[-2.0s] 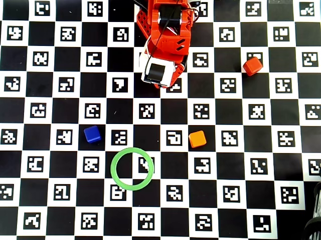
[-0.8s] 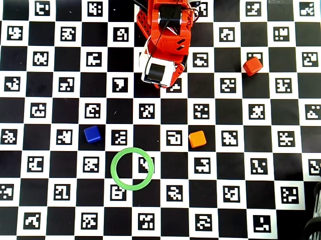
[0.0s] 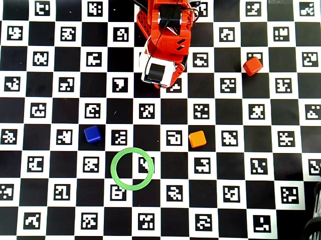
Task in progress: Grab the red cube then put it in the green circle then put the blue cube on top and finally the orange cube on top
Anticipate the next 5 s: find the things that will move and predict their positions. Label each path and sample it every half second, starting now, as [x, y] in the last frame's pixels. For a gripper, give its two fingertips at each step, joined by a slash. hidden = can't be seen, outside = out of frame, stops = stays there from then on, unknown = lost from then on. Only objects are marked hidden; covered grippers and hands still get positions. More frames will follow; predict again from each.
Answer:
red robot gripper: [158, 87]/[163, 88] [159, 87]/[164, 88] [162, 87]/[167, 88] [173, 71]/[183, 81] [197, 55]/[213, 82] [231, 57]/[236, 89] [249, 53]/[255, 91] [251, 53]/[257, 88] [250, 54]/[254, 88] [250, 55]/[252, 90] [251, 56]/[253, 93]

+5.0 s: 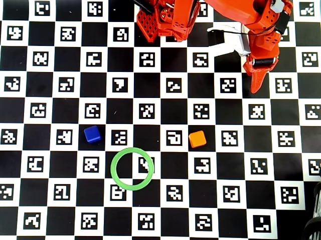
red robot gripper: [251, 56]/[253, 93] [251, 59]/[260, 94] [250, 59]/[261, 89] [250, 59]/[256, 76] [249, 65]/[254, 80] [219, 88]/[223, 102] [164, 122]/[166, 137] [143, 152]/[143, 167] [135, 160]/[135, 175] [132, 161]/[132, 175] [132, 161]/[131, 175]

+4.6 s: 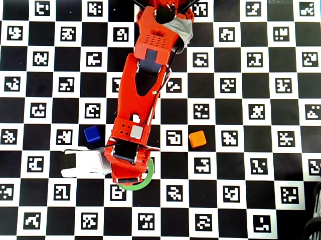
red robot gripper: [131, 161]/[131, 175] [132, 161]/[131, 175] [132, 161]/[132, 175] [132, 160]/[132, 177] [132, 160]/[130, 184] [132, 159]/[130, 186] [130, 151]/[129, 182] [119, 132]/[117, 171] [104, 129]/[105, 165] [91, 127]/[94, 160] [90, 128]/[94, 162]

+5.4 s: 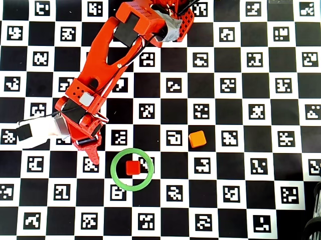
red robot gripper: [89, 128]/[97, 164] [91, 127]/[104, 162] [91, 128]/[100, 149] [91, 127]/[96, 142] [102, 131]/[104, 146] [135, 145]/[136, 160] [144, 151]/[144, 166] [139, 159]/[139, 175] [137, 160]/[137, 175] [134, 160]/[134, 175] [133, 160]/[132, 184]

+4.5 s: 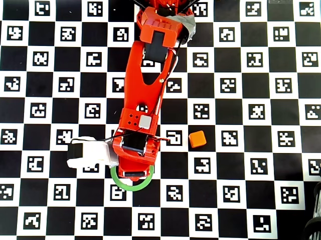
red robot gripper: [134, 160]/[134, 175] [133, 160]/[132, 184] [132, 160]/[130, 192] [159, 145]/[155, 177] [186, 130]/[181, 163] [195, 129]/[192, 162] [200, 131]/[199, 165] [199, 132]/[201, 168] [198, 132]/[205, 166] [197, 132]/[202, 153] [198, 132]/[201, 147]

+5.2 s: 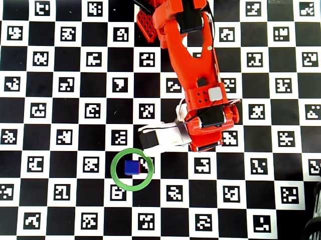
red robot gripper: [198, 132]/[202, 147] [168, 149]/[170, 165] [151, 157]/[152, 173] [142, 158]/[143, 174] [134, 160]/[134, 176] [140, 151]/[140, 174] [147, 143]/[145, 172] [153, 134]/[151, 170] [170, 112]/[175, 130] [171, 100]/[176, 102] [167, 91]/[172, 91]

